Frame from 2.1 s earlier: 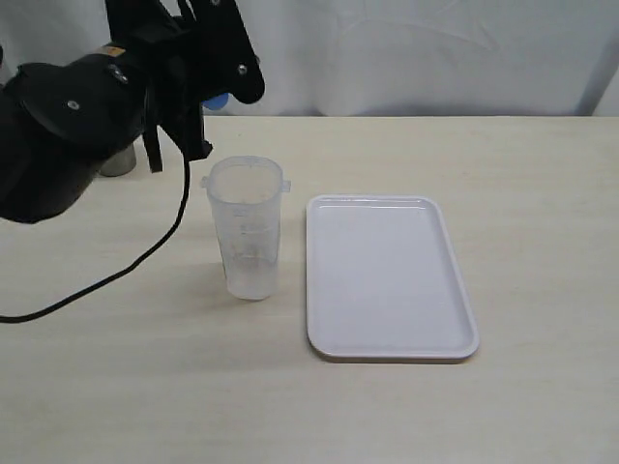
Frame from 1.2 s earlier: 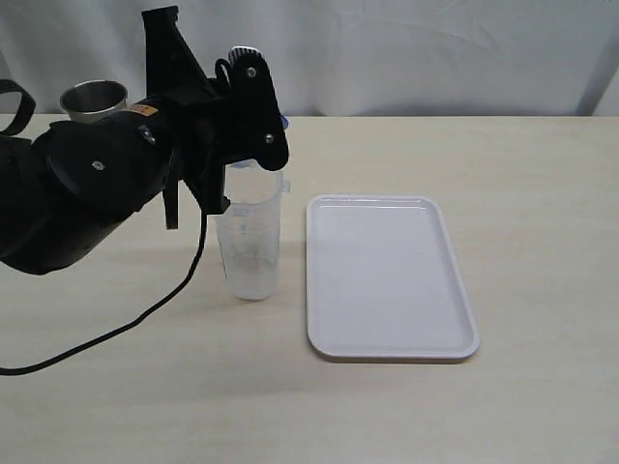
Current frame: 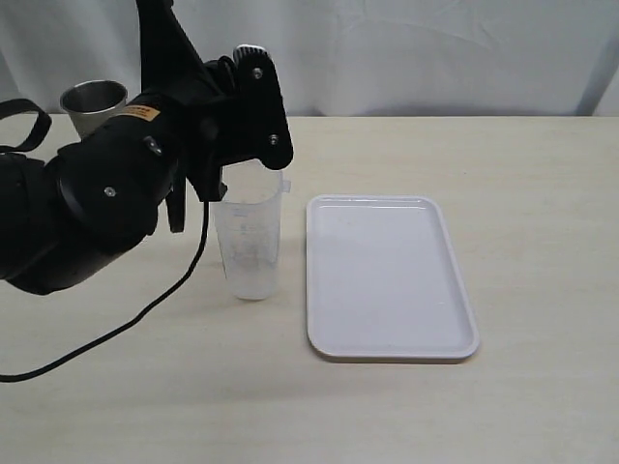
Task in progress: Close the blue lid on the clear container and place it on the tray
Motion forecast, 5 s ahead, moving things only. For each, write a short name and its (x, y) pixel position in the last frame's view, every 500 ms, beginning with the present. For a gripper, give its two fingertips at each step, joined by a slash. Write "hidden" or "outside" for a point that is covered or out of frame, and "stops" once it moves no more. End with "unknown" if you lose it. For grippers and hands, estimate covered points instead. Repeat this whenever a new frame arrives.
blue lid: (234, 114) (221, 118) (230, 131) (237, 140) (246, 141) (243, 140) (236, 137) (231, 129) (235, 126) (242, 126) (248, 127)
robot's left gripper: (223, 63)/(226, 72) (216, 79)/(217, 87) (232, 95)/(233, 104) (239, 108)/(241, 117) (248, 101)/(250, 110) (237, 97)/(238, 105) (238, 103)/(240, 111) (225, 92)/(227, 101) (232, 88)/(234, 97) (236, 91)/(237, 100) (246, 92)/(247, 101)

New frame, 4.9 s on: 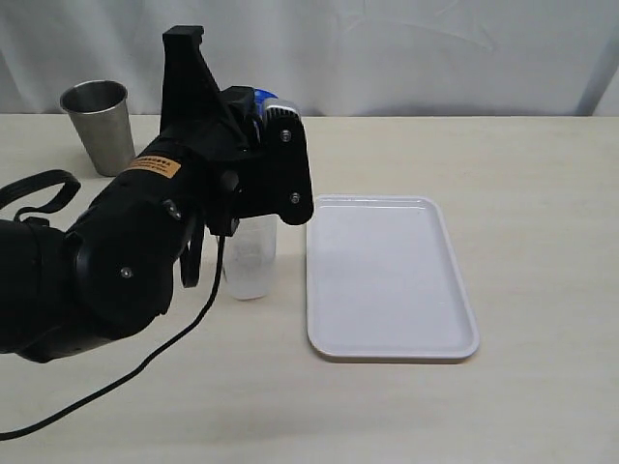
blue lid: (248, 126) (249, 134) (251, 142) (251, 149) (249, 156) (248, 163) (243, 163) (238, 161) (239, 164) (237, 167) (239, 170)
robot's left gripper: (246, 91)/(247, 100) (246, 98)/(248, 107) (254, 118)/(255, 127) (253, 124)/(255, 133) (246, 157)/(247, 165) (253, 176)/(254, 184) (249, 180)/(250, 188) (242, 172)/(243, 180) (250, 168)/(251, 177) (242, 191)/(243, 199) (247, 199)/(248, 207)

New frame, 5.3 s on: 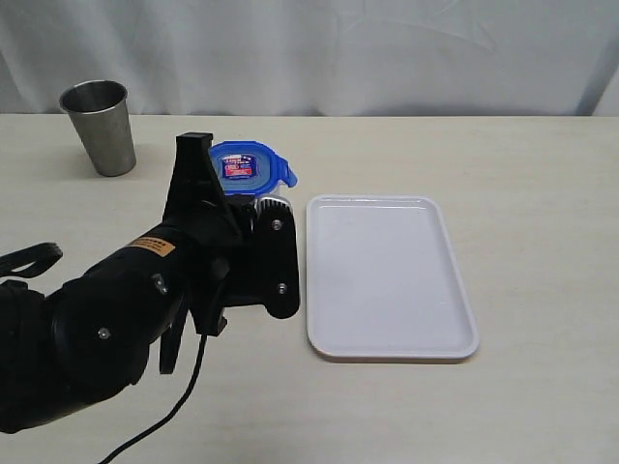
robot's left gripper: (247, 199)/(247, 208) (251, 200)/(253, 225) (248, 191)/(251, 226) (243, 168)/(251, 240) (236, 189)/(251, 263) (223, 213)/(239, 267) (188, 130)/(203, 147) (135, 52)/(138, 53) (163, 116)/(165, 117) (180, 121)/(182, 122) (174, 128)/(176, 129)
robot's right gripper: outside outside outside outside outside outside outside outside outside outside (451, 237)/(455, 236)

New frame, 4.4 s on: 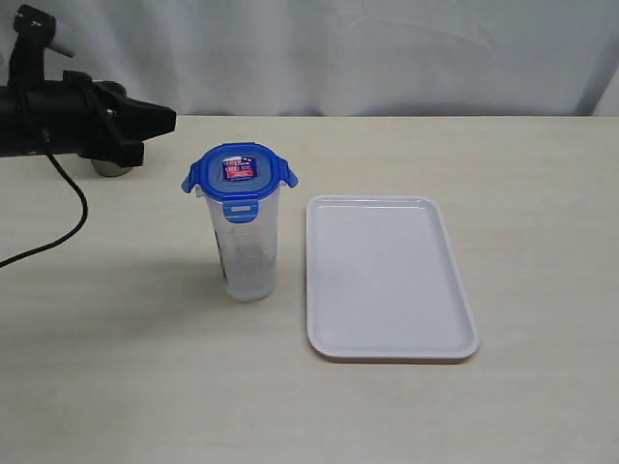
robot's left gripper: (173, 116)/(175, 117) (173, 125)/(175, 126) (180, 145)/(181, 146) (190, 165)/(191, 166) (193, 179)/(194, 180) (195, 181)/(195, 183) (190, 173)/(191, 174) (175, 166)/(177, 167) (160, 177)/(161, 179) (175, 180)/(176, 182) (138, 150)/(140, 151)
robot's right gripper: outside (486, 236)/(490, 235) (343, 255)/(347, 253) (339, 261)/(342, 259) (339, 261)/(342, 259) (338, 257)/(342, 255) (338, 257)/(342, 255) (341, 222)/(345, 220) (247, 147)/(251, 146) (232, 169)/(235, 167) (236, 173)/(240, 171)

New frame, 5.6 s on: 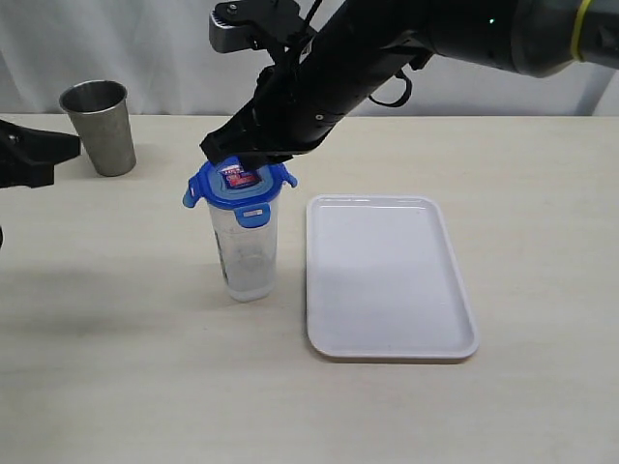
robot's left gripper: (74, 140)/(78, 141) outside/(2, 44) outside outside (107, 168)/(119, 178) (145, 203)/(177, 254) (204, 230)/(227, 288) (222, 217)/(248, 275) (246, 217)/(272, 274) (264, 213)/(290, 268) (259, 206)/(286, 250)
robot's right gripper: (241, 158)/(244, 157) (240, 133)/(244, 131) (239, 129)/(243, 128) (239, 120)/(242, 118) (243, 125)/(246, 123) (250, 134)/(253, 132) (283, 133)/(286, 132) (339, 112)/(346, 110) (327, 118)/(348, 117) (308, 127)/(328, 128) (304, 135)/(325, 136)

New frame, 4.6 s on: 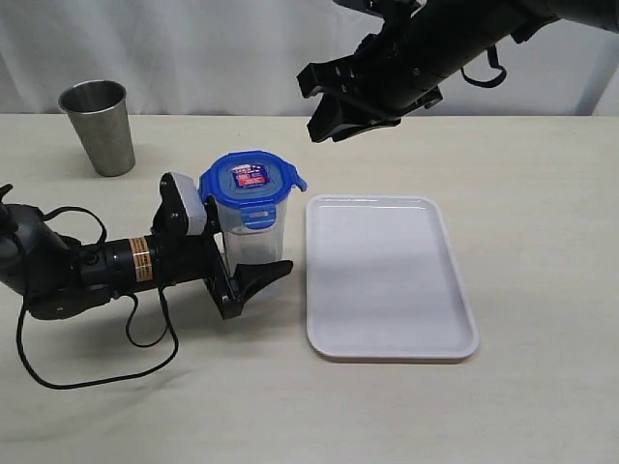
blue lid: (251, 183) (248, 179) (245, 176) (242, 176) (241, 176) (240, 176) (237, 176) (241, 174) (241, 175) (238, 177) (236, 176)
clear plastic container: (252, 231) (250, 229) (248, 226) (247, 225) (247, 225) (246, 225) (245, 224) (246, 226) (246, 226) (244, 224) (242, 220)
robot's left gripper: (264, 211)/(292, 266) (259, 206)/(287, 249) (257, 209)/(286, 247) (261, 213)/(288, 253) (261, 213)/(288, 253) (259, 213)/(286, 254) (260, 213)/(286, 253) (260, 214)/(286, 254) (260, 214)/(286, 254) (256, 211)/(284, 249) (253, 208)/(282, 245)
robot's right gripper: (306, 132)/(326, 132) (301, 134)/(322, 135) (267, 120)/(285, 124) (262, 163)/(280, 167) (255, 168)/(284, 173) (241, 178)/(268, 185) (243, 172)/(270, 178) (246, 112)/(276, 103) (253, 208)/(257, 170) (247, 222)/(244, 183) (212, 215)/(209, 184)

